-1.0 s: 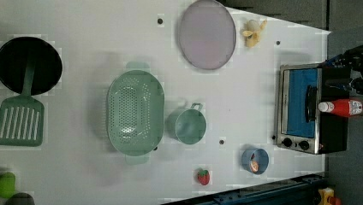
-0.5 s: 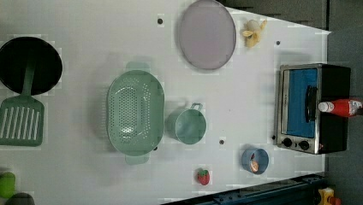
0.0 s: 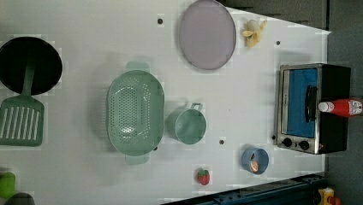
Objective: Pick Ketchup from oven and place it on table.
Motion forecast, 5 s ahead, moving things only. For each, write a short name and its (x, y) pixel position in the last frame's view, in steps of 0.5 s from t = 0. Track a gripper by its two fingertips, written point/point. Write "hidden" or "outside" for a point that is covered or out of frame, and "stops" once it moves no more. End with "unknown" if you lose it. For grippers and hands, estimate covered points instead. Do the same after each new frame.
red ketchup bottle: (344, 108) (344, 108) (344, 108) (344, 108) (344, 108) (347, 109) hidden (314, 82) (267, 93) (253, 98) (240, 101)
black robot gripper: outside outside outside outside outside (350, 97)/(349, 119) outside (301, 75)/(319, 96) (254, 89)/(271, 104) (242, 93)/(256, 108) (257, 80)/(269, 101)

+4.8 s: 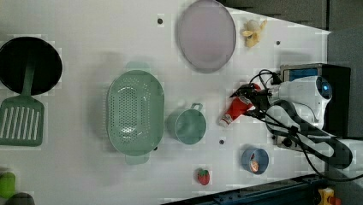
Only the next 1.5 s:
red ketchup bottle: (241, 104) (238, 98) (236, 95) (236, 95)
black robot gripper: (230, 97)/(243, 114) (299, 54)/(308, 82) (340, 49)/(348, 79) (339, 70)/(351, 97)

